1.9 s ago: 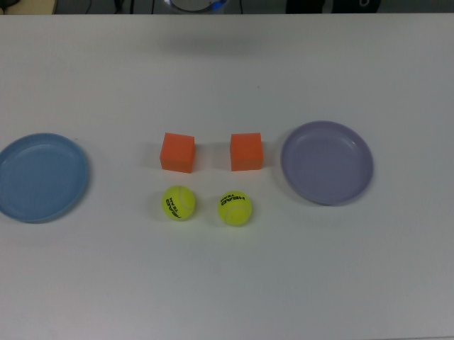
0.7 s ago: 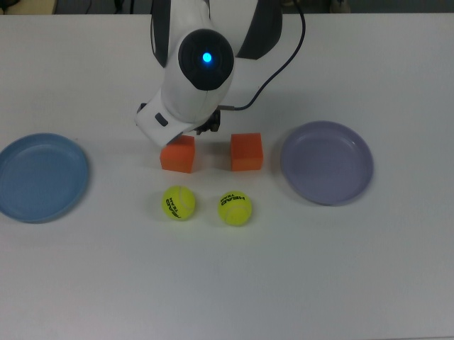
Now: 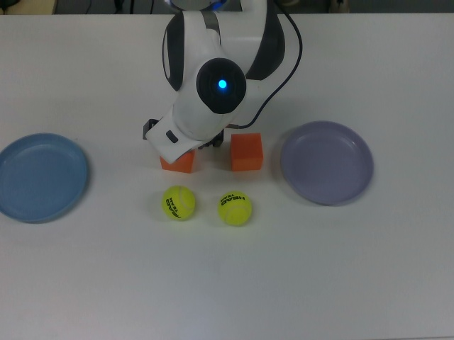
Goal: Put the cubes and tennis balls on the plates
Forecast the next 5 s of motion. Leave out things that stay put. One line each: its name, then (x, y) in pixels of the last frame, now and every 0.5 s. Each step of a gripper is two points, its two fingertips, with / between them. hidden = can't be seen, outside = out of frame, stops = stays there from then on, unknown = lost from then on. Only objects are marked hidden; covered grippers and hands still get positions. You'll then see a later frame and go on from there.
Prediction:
orange cube: (178, 153) (178, 153) (115, 172) (65, 186) (50, 188) stops
gripper: (156, 140)/(197, 145) (157, 151)/(192, 155) (131, 158)/(160, 165) (34, 178)/(64, 189) (26, 178)/(71, 194) (139, 170)/(184, 178) (157, 189)/(200, 194) (154, 182)/(197, 187) (219, 136)/(259, 137) (236, 136)/(273, 135) (223, 150)/(254, 150)

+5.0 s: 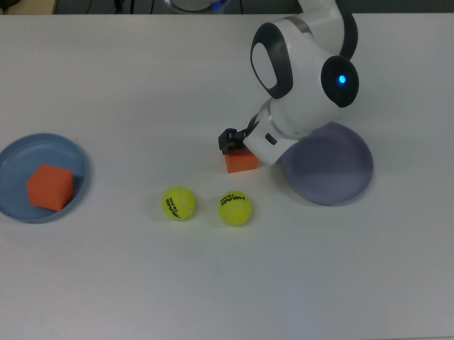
orange cube: (50, 188) (50, 188) (50, 188) (48, 189) (40, 193) stops
orange cube: (241, 154) (201, 161) (67, 142) (39, 149) (51, 157) stops
yellow tennis ball: (179, 203) (179, 203) (179, 203) (179, 203) (179, 203) (179, 203) (187, 201) (205, 199) (277, 165) (316, 147) (319, 139)
gripper: (223, 150)/(253, 150) (182, 153)/(211, 159) (51, 125)/(82, 139) (12, 127)/(52, 147) (57, 132)/(106, 147) (170, 181)/(214, 183) (152, 204)/(194, 204) (162, 208)/(193, 210) (272, 159)/(302, 157) (301, 145)/(338, 144) (242, 174)/(286, 179)

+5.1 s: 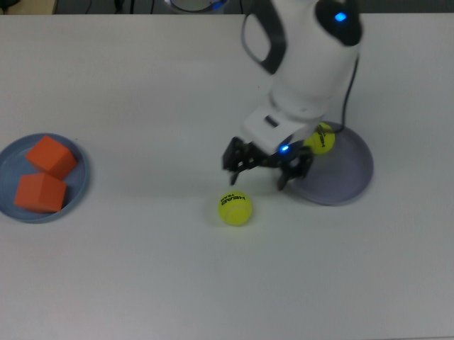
yellow tennis ball: (235, 208) (217, 209) (231, 209) (269, 191) (303, 165) (300, 159) stops
gripper: (228, 183)/(273, 188) (200, 200)/(240, 205) (205, 202)/(233, 205) (259, 184)/(287, 184) (285, 158)/(324, 161) (240, 124)/(291, 129) (137, 79)/(194, 84) (115, 55)/(174, 61) (85, 51)/(142, 61) (64, 49)/(120, 61) (52, 47)/(107, 60)

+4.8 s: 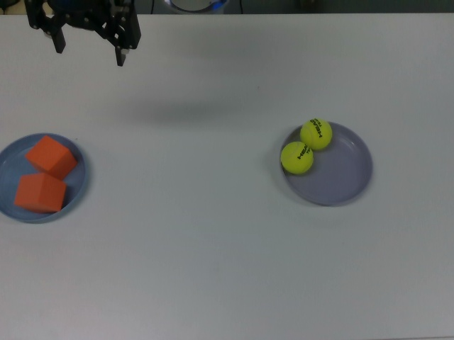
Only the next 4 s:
gripper: (60, 49)/(115, 61) (53, 42)/(107, 56) (57, 39)/(110, 53) stops

